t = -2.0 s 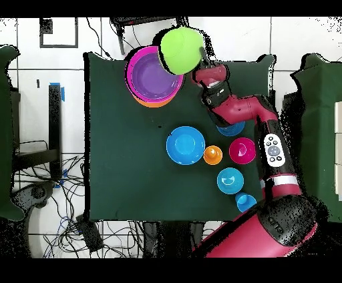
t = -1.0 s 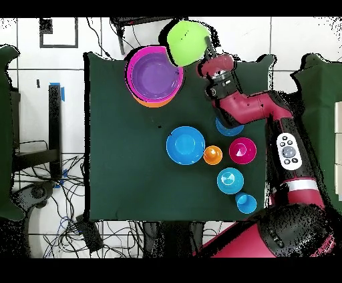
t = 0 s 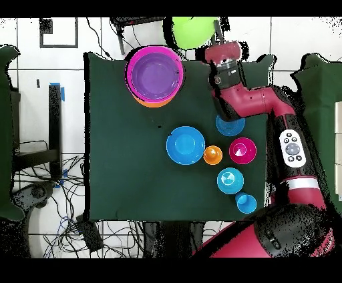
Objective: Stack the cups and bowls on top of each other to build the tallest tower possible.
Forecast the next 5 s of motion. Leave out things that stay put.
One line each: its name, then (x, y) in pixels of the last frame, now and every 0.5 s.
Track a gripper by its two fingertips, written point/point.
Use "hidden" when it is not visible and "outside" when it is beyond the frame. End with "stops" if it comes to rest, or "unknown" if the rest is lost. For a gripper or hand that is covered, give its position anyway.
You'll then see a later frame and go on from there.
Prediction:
green bowl: (194, 27) (195, 19) (177, 16) (142, 22) (126, 34) (128, 46) (134, 59) (141, 69) (148, 76) (152, 82) (155, 83)
gripper: (217, 21)/(217, 21) (220, 13)/(220, 13) (203, 8)/(203, 8) (165, 14)/(165, 14) (148, 27)/(148, 27) (150, 40)/(150, 40) (157, 54)/(157, 54) (164, 62)/(164, 62) (168, 70)/(168, 70) (172, 75)/(172, 75) (174, 77)/(174, 77)

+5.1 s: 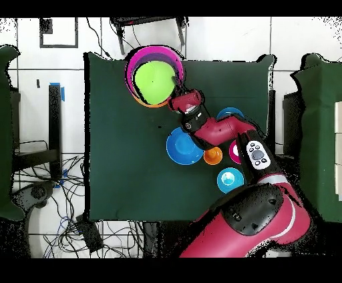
green bowl: (155, 83) (159, 80) (164, 77) (165, 75) (164, 73) (163, 69) (163, 65) (158, 60) (154, 58) (153, 60) (154, 61)
gripper: (175, 77)/(175, 77) (178, 74)/(178, 74) (184, 72)/(184, 72) (185, 70)/(185, 70) (182, 66)/(182, 66) (182, 64)/(182, 64) (182, 59)/(182, 59) (178, 54)/(178, 54) (173, 53)/(173, 53) (173, 55)/(173, 55) (174, 56)/(174, 56)

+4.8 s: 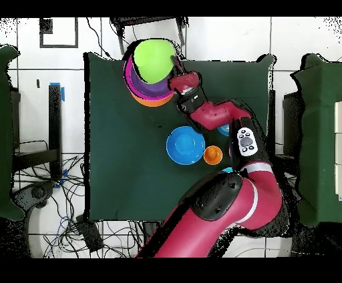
green bowl: (154, 61) (154, 62) (154, 61) (155, 62) (152, 62) (147, 63) (143, 64) (144, 66) (147, 67) (148, 69) (149, 70)
gripper: (173, 56)/(173, 56) (173, 57)/(173, 57) (174, 56)/(174, 56) (174, 56)/(174, 56) (172, 57)/(172, 57) (167, 57)/(167, 57) (162, 57)/(162, 57) (163, 59)/(163, 59) (166, 62)/(166, 62) stops

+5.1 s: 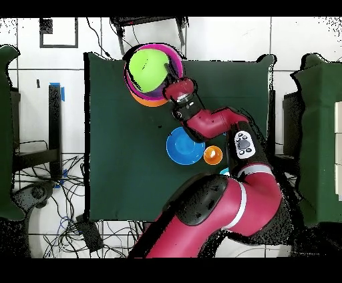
green bowl: (149, 70) (156, 73) (159, 74) (159, 75) (163, 74) (162, 74) (154, 73) (144, 71) (146, 70) stops
gripper: (167, 64)/(167, 64) (173, 63)/(164, 68) (175, 65)/(166, 69) (175, 66)/(166, 70) (175, 63)/(166, 67) (172, 64)/(163, 68) (174, 56)/(165, 60) (176, 49)/(166, 52) (174, 47)/(164, 50) (172, 50)/(162, 53) (175, 54)/(166, 58)

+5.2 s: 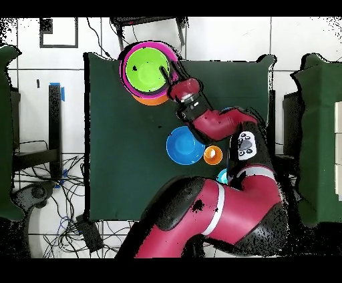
gripper: (176, 58)/(167, 62) (161, 84)/(156, 90) (131, 108)/(130, 115) (113, 137)/(116, 144) (129, 159)/(134, 164) (144, 167)/(149, 173) (152, 174)/(157, 180) (158, 178)/(162, 184) (164, 174)/(169, 180) (173, 168)/(177, 174) (179, 165)/(184, 171)

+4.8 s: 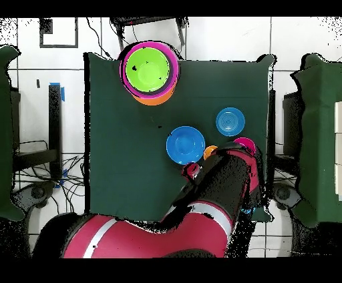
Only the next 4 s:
gripper: (178, 165)/(183, 171) (184, 161)/(189, 168) (189, 156)/(195, 162) (188, 149)/(194, 154) (187, 141)/(194, 146) (186, 132)/(194, 137) (181, 124)/(188, 129) (177, 119)/(185, 124) (179, 118)/(187, 123)

